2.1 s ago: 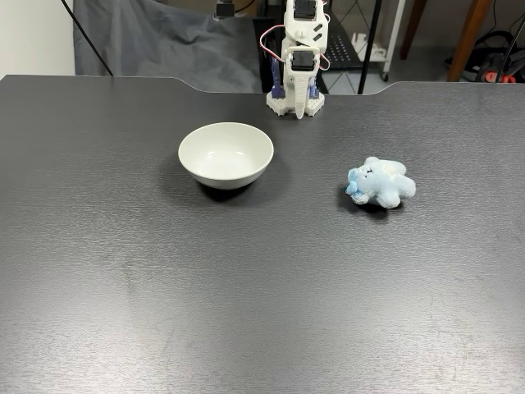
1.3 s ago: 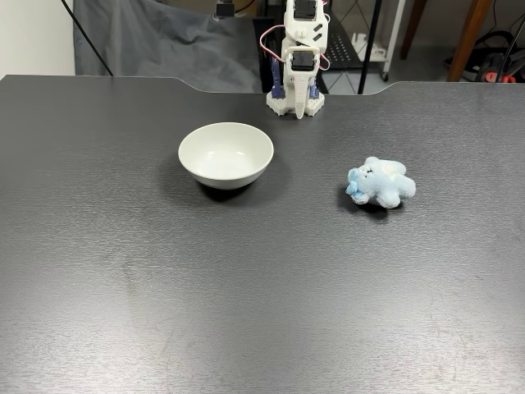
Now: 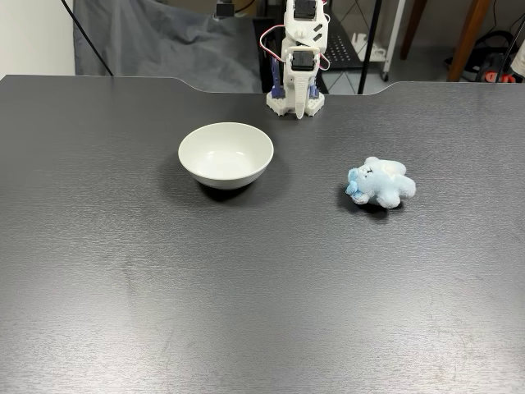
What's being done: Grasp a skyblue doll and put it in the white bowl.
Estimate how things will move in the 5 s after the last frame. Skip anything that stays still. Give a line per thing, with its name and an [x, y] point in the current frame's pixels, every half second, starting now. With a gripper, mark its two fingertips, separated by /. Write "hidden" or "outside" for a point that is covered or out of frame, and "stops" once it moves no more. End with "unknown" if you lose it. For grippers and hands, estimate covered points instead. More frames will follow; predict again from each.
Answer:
gripper: [299, 119]/[299, 119] [299, 119]/[299, 119] [300, 102]/[300, 102] [307, 23]/[307, 23] [310, 36]/[310, 36] [304, 125]/[304, 125] [367, 125]/[367, 125] [362, 124]/[371, 126] [348, 110]/[399, 137] [348, 142]/[394, 184] [374, 141]/[433, 173]

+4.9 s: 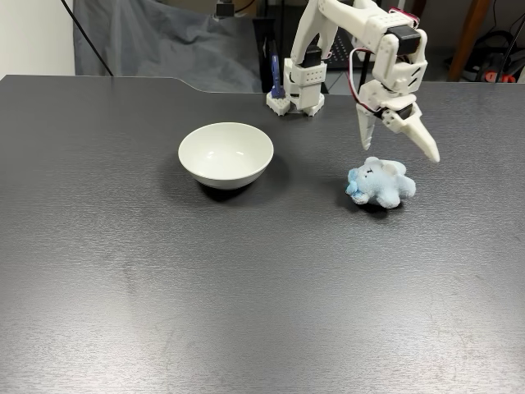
sky blue plush doll: [381, 182] [381, 182] [381, 184] [381, 185] [381, 185] [379, 184] [373, 182] [390, 154] [325, 132] [225, 115] [214, 100]
gripper: [371, 141]/[429, 175] [372, 145]/[429, 181] [371, 157]/[429, 190] [354, 169]/[402, 210] [352, 173]/[401, 213] [353, 177]/[400, 220] [352, 187]/[377, 209] [367, 178]/[376, 183] [338, 150]/[345, 153] [184, 122]/[177, 125] [196, 113]/[190, 117]

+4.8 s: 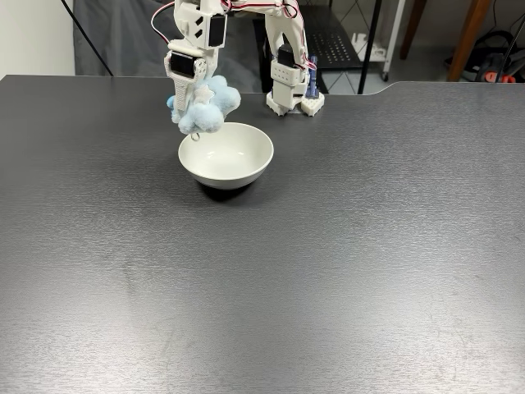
sky blue plush doll: [204, 105] [229, 92] [223, 111] [217, 130] [213, 141] [212, 145] [211, 150] stops
gripper: [194, 117]/[187, 121] [216, 107]/[212, 110] [220, 109]/[216, 113] [220, 109]/[207, 119] [220, 105]/[200, 121] [238, 27]/outside outside outside [306, 58]/[306, 58] [300, 109]/[300, 109] [299, 122]/[299, 122]

